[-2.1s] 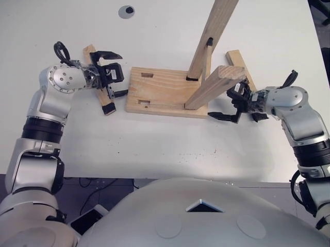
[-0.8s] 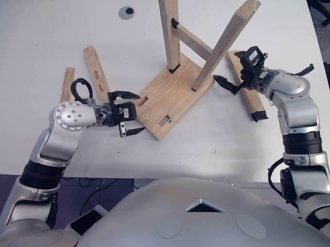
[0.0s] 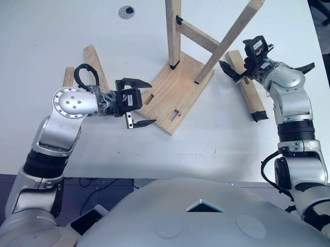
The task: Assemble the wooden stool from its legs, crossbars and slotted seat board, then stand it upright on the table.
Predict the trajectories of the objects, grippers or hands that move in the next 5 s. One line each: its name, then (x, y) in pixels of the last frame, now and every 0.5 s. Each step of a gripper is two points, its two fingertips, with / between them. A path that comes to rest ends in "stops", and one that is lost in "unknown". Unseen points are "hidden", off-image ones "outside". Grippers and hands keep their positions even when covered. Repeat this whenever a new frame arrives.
slotted wooden seat board with two legs and a crossbar: (186, 74) (186, 74) (179, 72) (176, 71) (176, 71) (178, 72) stops
short wooden crossbar: (68, 87) (68, 87) (68, 87) (68, 87) (68, 87) (68, 87) (68, 87) (68, 87) (57, 60) (43, 25) hidden
left gripper: (152, 86)/(157, 120) (128, 42)/(140, 79) (143, 63)/(155, 94) (130, 58)/(144, 87) (110, 56)/(128, 79) (86, 56)/(109, 70) (65, 62)/(92, 68) (59, 89)/(80, 90) (48, 70)/(65, 70) (36, 41)/(50, 40) outside
right gripper: (219, 61)/(243, 41) (200, 92)/(217, 69) (194, 94)/(209, 73) (194, 90)/(210, 68) (200, 85)/(219, 64) (211, 80)/(232, 61) (220, 76)/(243, 60) (221, 80)/(243, 64) (222, 76)/(245, 60) (223, 70)/(248, 55) outside

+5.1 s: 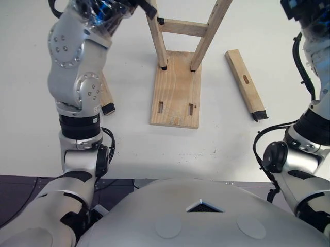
short wooden crossbar: hidden hidden hidden hidden (282, 27) (266, 60) (262, 64) (258, 69) (253, 69) (254, 68) (256, 68)
left gripper: outside (173, 0)/(199, 0) (176, 0)/(203, 0) (158, 0)/(185, 0) (68, 0)/(93, 0) (61, 0)/(85, 0) (68, 0)/(91, 0) (69, 1)/(92, 1) (68, 3)/(90, 2) (67, 3)/(89, 2) (66, 5)/(88, 4)
right gripper: outside outside outside outside (298, 9)/(308, 9) (270, 44)/(278, 43) (264, 49)/(273, 47) (258, 57)/(267, 54) (251, 59)/(260, 57) (244, 69)/(259, 64) (238, 87)/(257, 75)

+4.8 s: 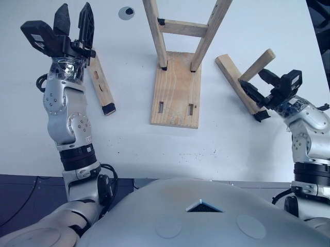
short wooden crossbar: (257, 67) (254, 69) (255, 68) (255, 64) (277, 31) (299, 1) hidden hidden hidden hidden hidden
wooden leg with black taped end: (242, 87) (241, 87) (241, 87) (240, 84) (260, 48) (279, 13) hidden hidden (237, 2) (223, 4) (219, 5)
left gripper: (65, 3)/(88, 2) (68, 8)/(89, 7) (71, 12)/(92, 11) (71, 12)/(92, 11) (72, 11)/(93, 10) (92, 6)/(116, 5) (145, 0)/(175, 0) (178, 0)/(209, 0) (193, 0)/(223, 0) (193, 0)/(217, 0) (193, 0)/(214, 0)
right gripper: (239, 80)/(259, 71) (237, 98)/(255, 80) (240, 105)/(255, 93) (244, 101)/(258, 92) (262, 68)/(277, 62) (278, 37)/(295, 33) outside outside (250, 27)/(260, 8) (241, 36)/(250, 18) (234, 42)/(245, 20)

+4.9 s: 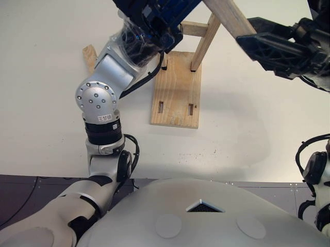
short wooden crossbar: hidden hidden hidden hidden (187, 27) (183, 41) (178, 61) (178, 75) (178, 86) (184, 87) (188, 89)
wooden leg with black taped end: (219, 4) (217, 6) (205, 3) (176, 17) (146, 30) (132, 45) (131, 60) (134, 72) (133, 81) (141, 79) (146, 78)
left gripper: (193, 0)/(214, 0) (193, 0)/(213, 0) (187, 0)/(207, 0) (174, 13)/(190, 20) (162, 25)/(173, 39) (155, 41)/(163, 59) (154, 57)/(160, 76) (155, 70)/(159, 88) (157, 80)/(158, 100) (164, 80)/(164, 99) (168, 80)/(167, 99)
right gripper: (236, 38)/(246, 20) (228, 58)/(241, 24) (235, 70)/(237, 35) (237, 78)/(239, 47) (238, 85)/(242, 59) (239, 89)/(243, 65) (238, 89)/(243, 66) (237, 89)/(243, 66) (236, 89)/(242, 66) (232, 89)/(240, 67) (230, 89)/(238, 68)

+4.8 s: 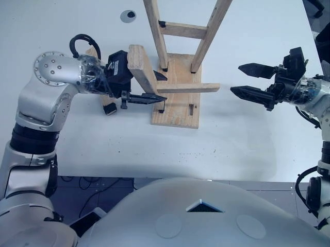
slotted wooden seat board with two legs and a crossbar: (179, 74) (178, 74) (178, 74) (178, 74) (179, 74) (183, 75) (186, 75) stops
short wooden crossbar: (188, 88) (187, 90) (187, 92) (188, 93) (190, 93) (195, 96) (200, 106) (199, 111) (199, 109) (200, 102) (201, 94)
wooden leg with black taped end: (145, 78) (147, 79) (148, 81) (149, 81) (151, 82) (157, 87) (161, 107) (159, 117) (159, 114) (160, 101) (162, 90)
left gripper: (168, 79)/(167, 99) (168, 81)/(168, 100) (168, 83)/(168, 102) (168, 84)/(169, 102) (170, 84)/(170, 102) (175, 88)/(175, 106) (158, 102)/(160, 120) (150, 104)/(153, 127) (159, 97)/(162, 127) (164, 97)/(168, 116) (161, 89)/(165, 106)
right gripper: (230, 89)/(238, 67) (230, 89)/(238, 68) (229, 89)/(238, 69) (229, 88)/(238, 70) (228, 87)/(239, 70) (228, 87)/(239, 73) (227, 88)/(240, 75) (227, 92)/(240, 80) (226, 96)/(240, 86) stops

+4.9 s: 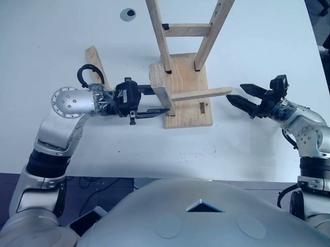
wooden leg with black taped end: (162, 89) (160, 92) (158, 94) (157, 96) stops
wooden leg with black taped end: (100, 80) (100, 80) (100, 80) (99, 80) (99, 81) (98, 81) (96, 49) (113, 30) (135, 14) (159, 1) (193, 3)
left gripper: (167, 91)/(170, 110) (140, 81)/(146, 94) (113, 72)/(122, 78) (96, 69)/(108, 71) (94, 78)/(109, 78) (92, 87)/(109, 86) (84, 58)/(102, 59) (102, 36)/(119, 37) (125, 16)/(143, 17) (141, 0)/(160, 0) (125, 0)/(149, 0)
right gripper: (226, 96)/(240, 85) (226, 95)/(240, 86) (227, 95)/(241, 86) (227, 94)/(240, 86) (226, 94)/(240, 86) (225, 94)/(239, 86) (230, 87)/(246, 80) outside outside outside outside

